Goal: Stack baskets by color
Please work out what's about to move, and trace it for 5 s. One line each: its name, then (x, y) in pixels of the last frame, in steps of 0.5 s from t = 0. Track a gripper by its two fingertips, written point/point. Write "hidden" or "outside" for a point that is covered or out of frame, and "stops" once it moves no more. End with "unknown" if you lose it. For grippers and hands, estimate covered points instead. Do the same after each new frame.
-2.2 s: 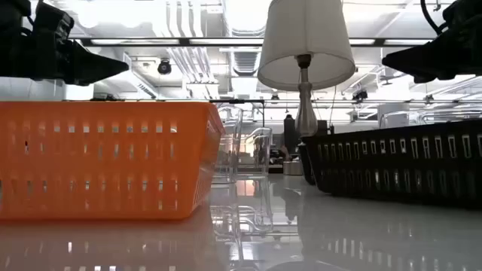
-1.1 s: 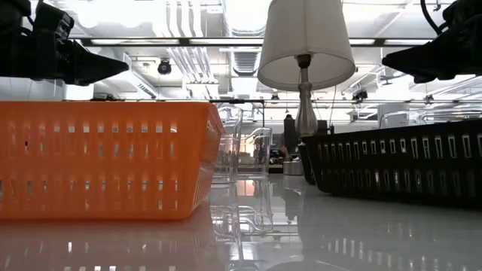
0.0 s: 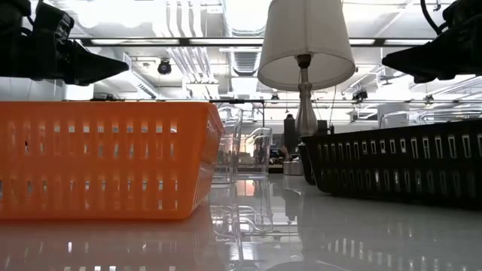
robot's left gripper: (126, 71)/(124, 70) (124, 56)/(121, 49) (123, 40)/(120, 33) (122, 34)/(119, 27) (126, 37)/(124, 30) (129, 31)/(127, 24) (127, 23)/(125, 17) (123, 14)/(121, 8) (124, 15)/(122, 9) outside outside
robot's right gripper: (376, 81)/(373, 82) (375, 73)/(372, 78) (375, 68)/(372, 73) (374, 43)/(371, 51) (362, 34)/(360, 39) (353, 18)/(351, 23) (339, 22)/(337, 27) (316, 37)/(315, 42) (281, 45)/(283, 46) (278, 69)/(277, 78) (307, 135)/(313, 137)

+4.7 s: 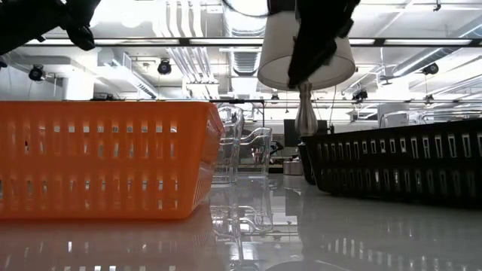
black slotted plastic basket: (350, 163) (350, 163) (350, 163) (350, 163) (352, 159) (350, 122) (348, 85) (366, 51) (393, 48) (399, 77) (397, 116)
robot's right gripper: (285, 93)/(286, 102) (306, 145)/(312, 145) (296, 159)/(303, 156) (297, 166)/(299, 165) (299, 161)/(299, 160) (290, 122)/(290, 122) (319, 72)/(319, 72) (391, 23)/(391, 23) (446, 54)/(446, 54) (452, 77)/(452, 77) (464, 80)/(445, 78)

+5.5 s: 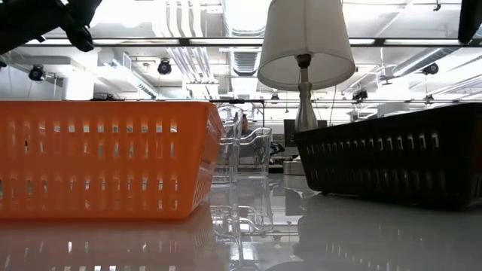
robot's left gripper: outside outside outside outside (203, 24)/(201, 15) (168, 53)/(165, 44) (169, 79)/(158, 61) (173, 102)/(170, 99) (166, 103)/(161, 97) (165, 135)/(159, 136) (162, 138)/(162, 138)
robot's right gripper: (480, 66)/(450, 64) (384, 28)/(384, 28) (321, 21)/(321, 21) outside outside (367, 14)/(367, 14) outside outside outside outside outside

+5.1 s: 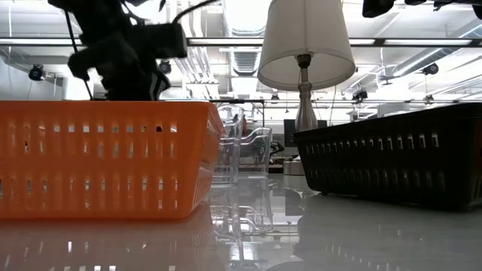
clear plastic bin: (162, 145) (168, 111) (186, 79) (202, 54) (203, 66) (206, 85) (207, 97) (211, 100) (214, 105) stops
robot's left gripper: (164, 131)/(163, 131) (176, 71)/(176, 71) (183, 35)/(183, 35) (195, 22)/(195, 22) (198, 42)/(198, 42) (204, 64)/(204, 64) (207, 79)/(207, 79) (212, 81)/(212, 81) (215, 89)/(215, 89) stops

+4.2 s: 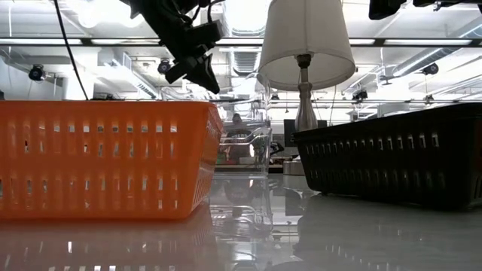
clear plastic bin: (215, 108) (215, 108) (215, 111) (219, 129) (221, 142) stops
robot's left gripper: (215, 89)/(215, 89) (217, 88)/(217, 88) (215, 93)/(215, 93) (217, 93)/(217, 94) (218, 81)/(218, 84) (206, 64)/(206, 64) (203, 46)/(202, 44) (190, 42)/(186, 41) (187, 32)/(184, 30) stops

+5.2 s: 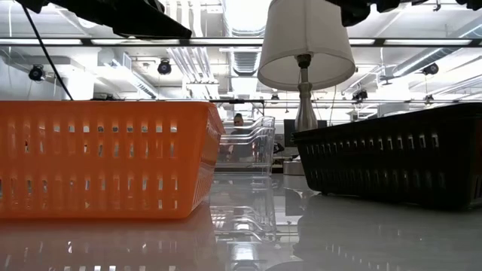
black slotted plastic basket: hidden hidden hidden hidden hidden hidden hidden (459, 91) (435, 80) (412, 70) (402, 97)
robot's left gripper: (188, 33)/(185, 31) (188, 33)/(185, 31) (188, 33)/(185, 31) (188, 33)/(185, 31) (188, 33)/(185, 31) (189, 32)/(186, 31) (189, 27)/(186, 28) outside/(177, 0) (173, 19)/(171, 21) outside outside
robot's right gripper: (307, 3)/(305, 5) (308, 2)/(302, 11) (318, 36)/(313, 47) (390, 68)/(380, 77) outside outside outside (446, 69)/(446, 69) (378, 57)/(378, 57) (346, 68)/(346, 69) (329, 84)/(330, 84)

